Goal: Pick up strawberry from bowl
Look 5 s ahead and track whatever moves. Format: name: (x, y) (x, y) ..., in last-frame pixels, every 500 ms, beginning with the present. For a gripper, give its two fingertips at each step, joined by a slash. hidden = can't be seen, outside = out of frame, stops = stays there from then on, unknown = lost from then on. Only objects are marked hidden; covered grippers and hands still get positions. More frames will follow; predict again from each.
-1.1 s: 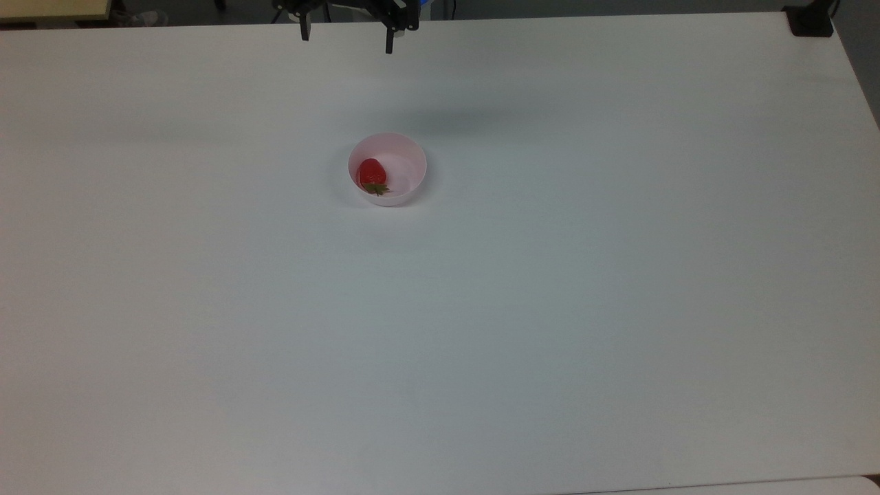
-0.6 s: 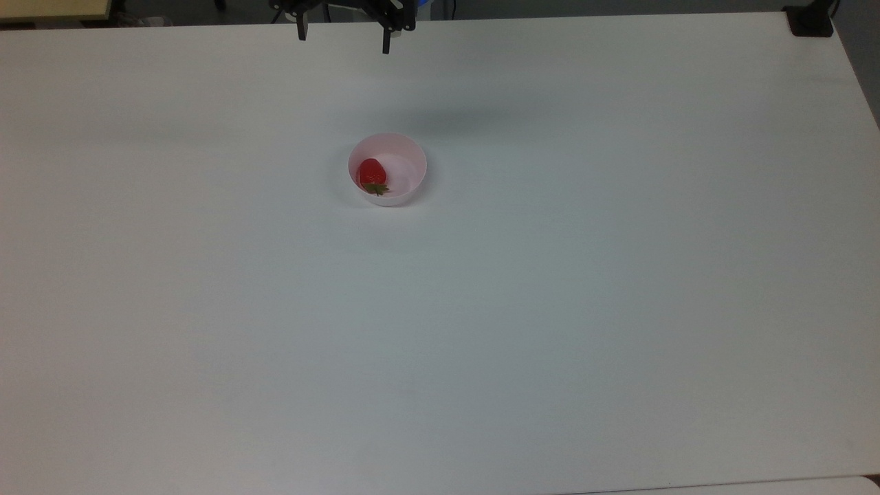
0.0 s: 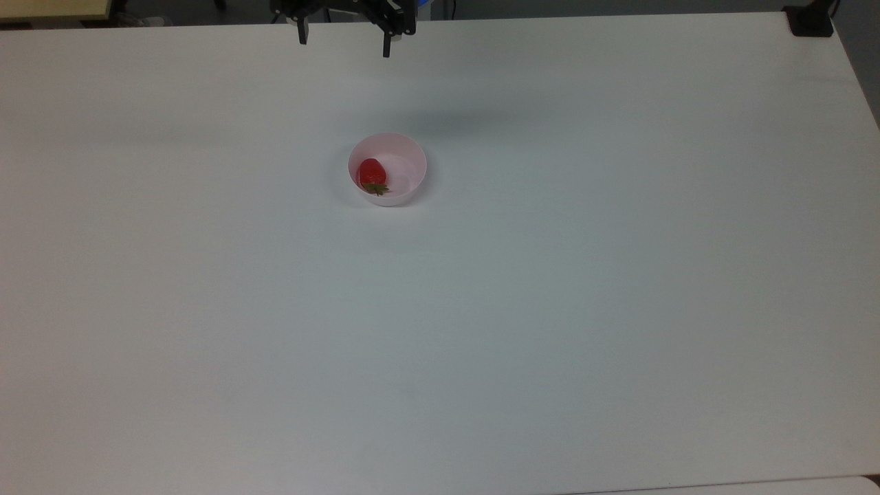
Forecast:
red strawberry: (373, 176) (373, 176) (373, 176) (373, 176) (373, 176) (378, 177) (383, 174) (379, 166) (334, 159) (223, 189) (180, 192)
robot gripper: (303, 43)/(386, 56) (316, 86)/(388, 92) (332, 128)/(389, 133) (348, 158)/(396, 165) (357, 173)/(402, 180) (363, 180)/(402, 186) (368, 183)/(400, 187) (362, 177)/(393, 182) (315, 169)/(348, 175) (206, 195)/(242, 203) (188, 166)/(258, 180)

